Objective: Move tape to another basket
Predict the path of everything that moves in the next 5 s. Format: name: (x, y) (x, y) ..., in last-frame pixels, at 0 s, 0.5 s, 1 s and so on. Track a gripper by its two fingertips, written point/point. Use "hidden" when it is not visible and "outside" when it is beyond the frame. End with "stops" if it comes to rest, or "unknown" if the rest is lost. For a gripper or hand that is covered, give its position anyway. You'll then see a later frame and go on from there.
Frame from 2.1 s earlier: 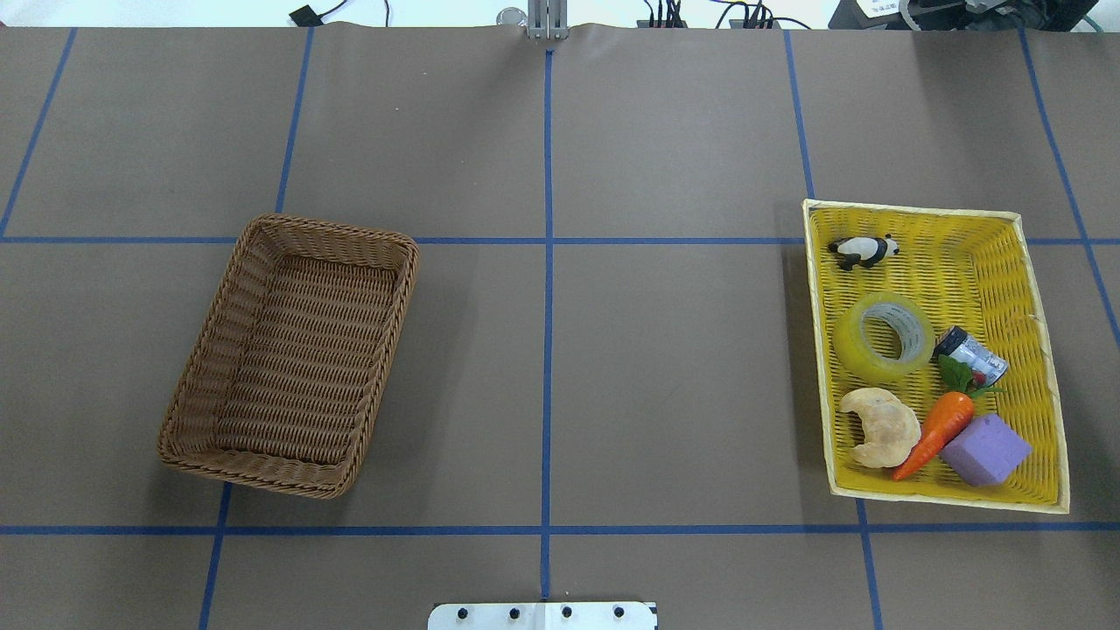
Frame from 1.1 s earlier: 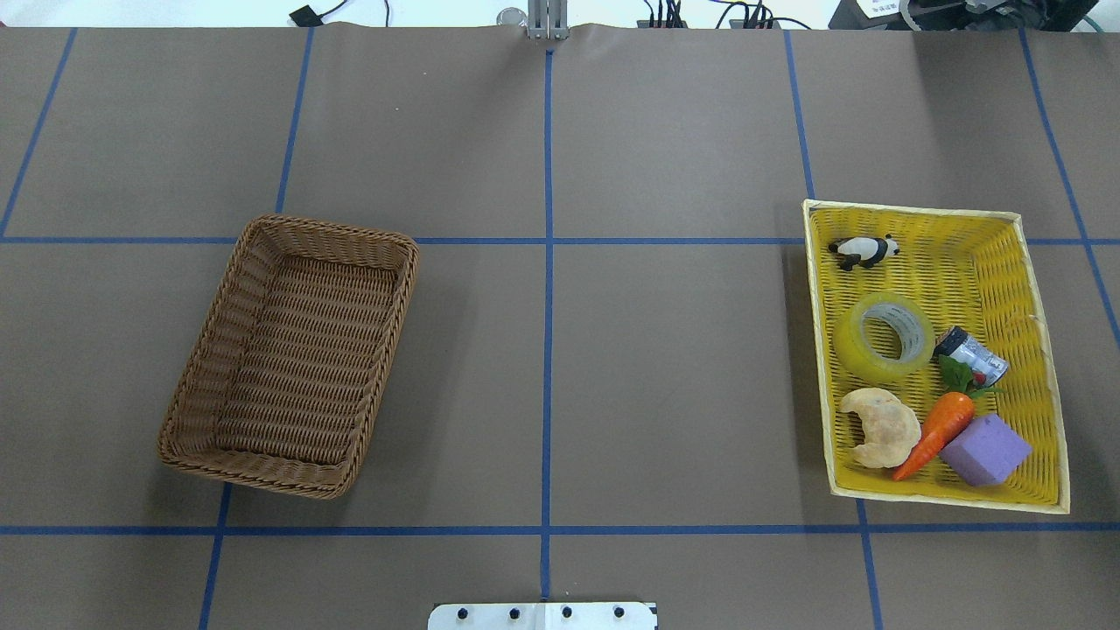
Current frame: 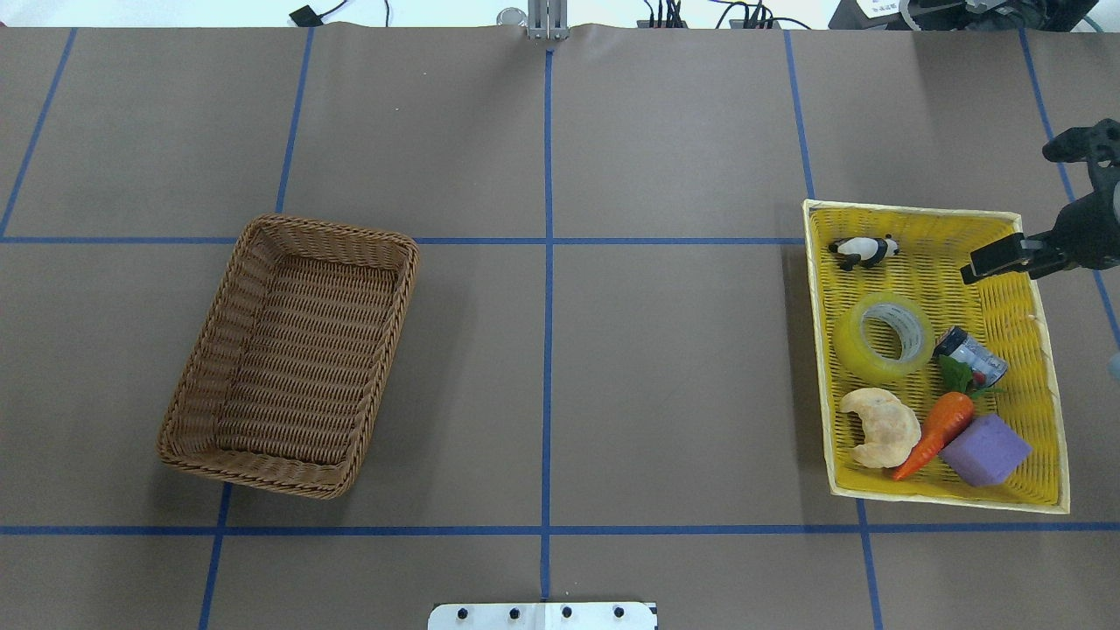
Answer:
yellow tape roll: (882, 338) (882, 338) (882, 338) (882, 338) (882, 333) (868, 305) (844, 262) (812, 230) (746, 229) (665, 236) (626, 249)
robot's left gripper: outside outside outside outside outside outside outside outside outside (74, 117)/(116, 80) (151, 112)/(189, 87)
robot's right gripper: (963, 279)/(1024, 274) (900, 319)/(956, 304) (890, 324)/(935, 301) (891, 323)/(930, 301) (904, 320)/(915, 314) (921, 293)/(932, 288) (898, 260)/(909, 257) (804, 223)/(816, 223) (740, 220)/(752, 222) (688, 234)/(700, 236) (653, 249)/(666, 250)

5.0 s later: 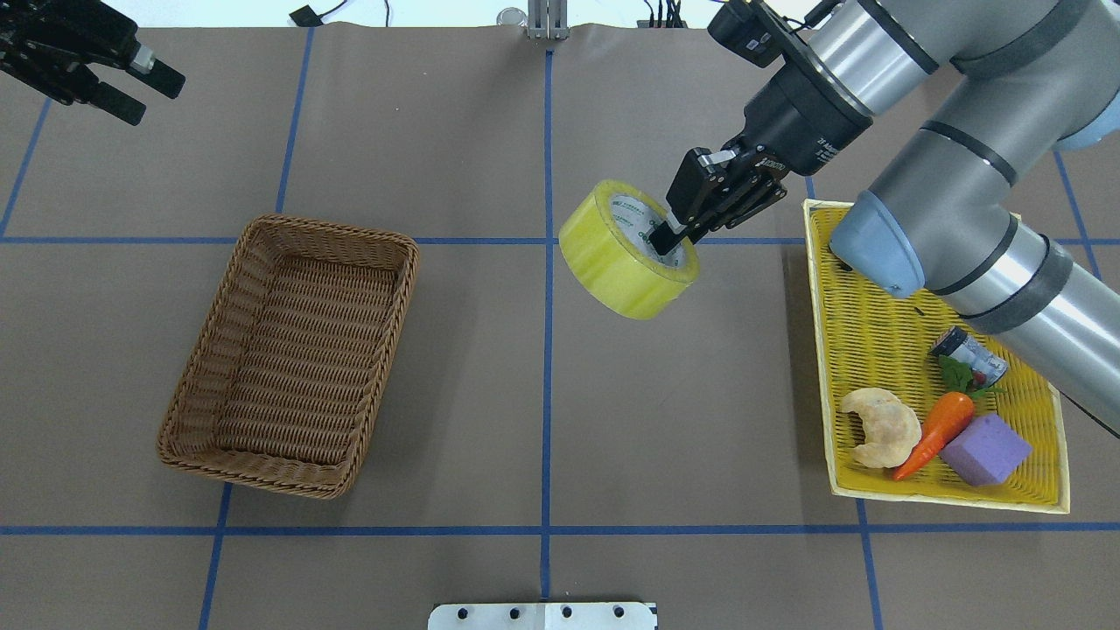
yellow tape roll: (628, 248) (598, 253) (587, 252) (579, 249) (561, 227) (495, 199) (480, 189) (467, 178) (455, 176) (449, 168) (444, 148)
robot's left gripper: (147, 113)/(184, 88) (219, 99)/(260, 69) (267, 106)/(299, 95) (390, 168)/(411, 121) (431, 188)/(440, 114) (435, 187)/(436, 90) (431, 172)/(421, 59) (416, 167)/(393, 44) (414, 152)/(381, 23) (419, 161)/(385, 34) (448, 161)/(418, 40)
robot's right gripper: (655, 248)/(668, 249) (626, 251)/(639, 252) (620, 252)/(633, 253) (612, 250)/(626, 250) (593, 226)/(606, 225) (525, 196)/(538, 199) (514, 199)/(526, 203) (501, 187)/(512, 194) (484, 200)/(493, 208) (477, 181)/(486, 193) (470, 177)/(479, 191)

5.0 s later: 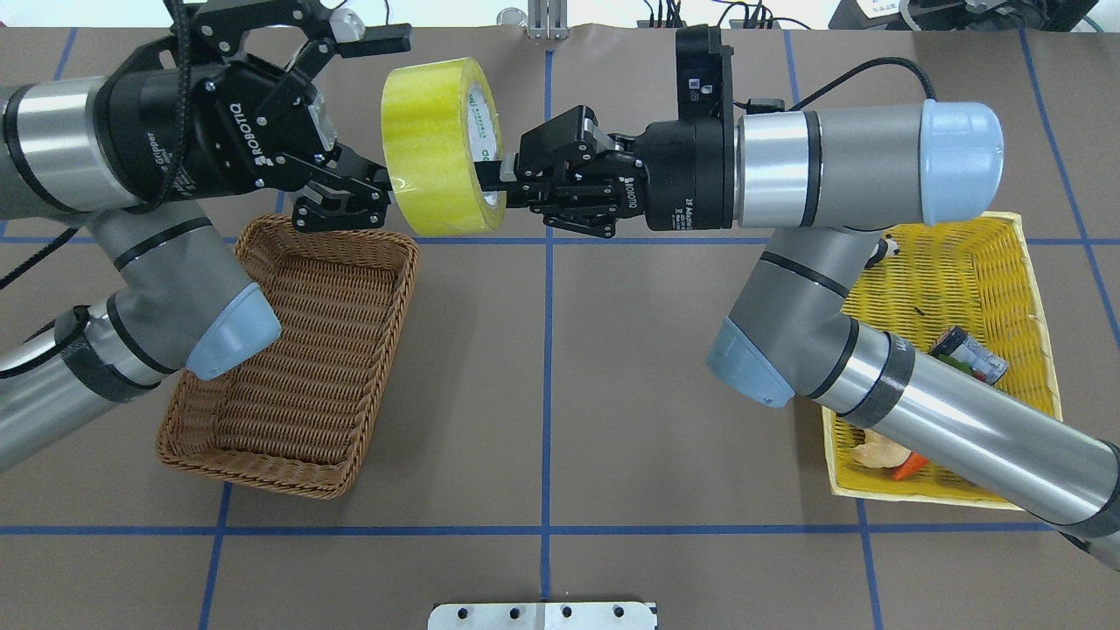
yellow tape roll: (445, 147) (435, 156) (432, 170) (427, 172) (422, 175) (414, 174) (333, 101) (226, 77) (177, 118) (181, 224) (243, 303)
robot's left gripper: (447, 161)/(417, 39) (455, 160)/(430, 58) (445, 163)/(417, 67) (443, 137)/(432, 98) (440, 131)/(430, 100) (431, 126)/(422, 97) (348, 54)/(337, 23) (240, 42)/(239, 18) (177, 71)/(185, 52) (222, 223)/(238, 210) (298, 273)/(316, 264)
robot's right gripper: (471, 177)/(479, 191) (463, 189)/(473, 204) (463, 200)/(472, 214) (460, 198)/(469, 213) (450, 174)/(474, 217) (489, 157)/(520, 227) (603, 110)/(621, 178) (708, 117)/(719, 168) (770, 126)/(781, 170) (834, 162)/(848, 195) (884, 186)/(901, 217)

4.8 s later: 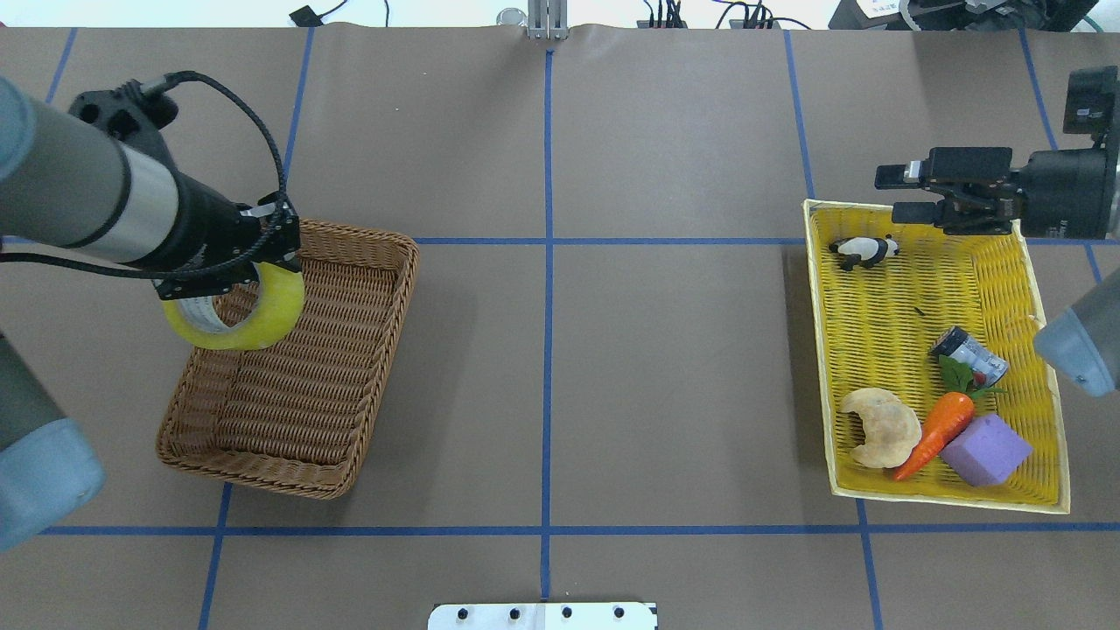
yellow tape roll: (233, 297) (262, 315) (291, 332) (290, 340) (290, 342) stops
robot's left gripper: (272, 269)/(290, 259) (314, 294)/(331, 287) (331, 320)/(347, 314) (325, 327)/(341, 321) (321, 329)/(336, 324) (308, 335)/(344, 322) (292, 319)/(357, 295) (188, 235)/(259, 216) outside/(66, 151) outside outside
robot's right gripper: (874, 178)/(889, 210) (893, 195)/(913, 227) (897, 201)/(917, 233) (905, 197)/(925, 229) (928, 184)/(949, 212) (961, 169)/(989, 192) (1013, 151)/(1050, 169) (1073, 138)/outside outside outside outside

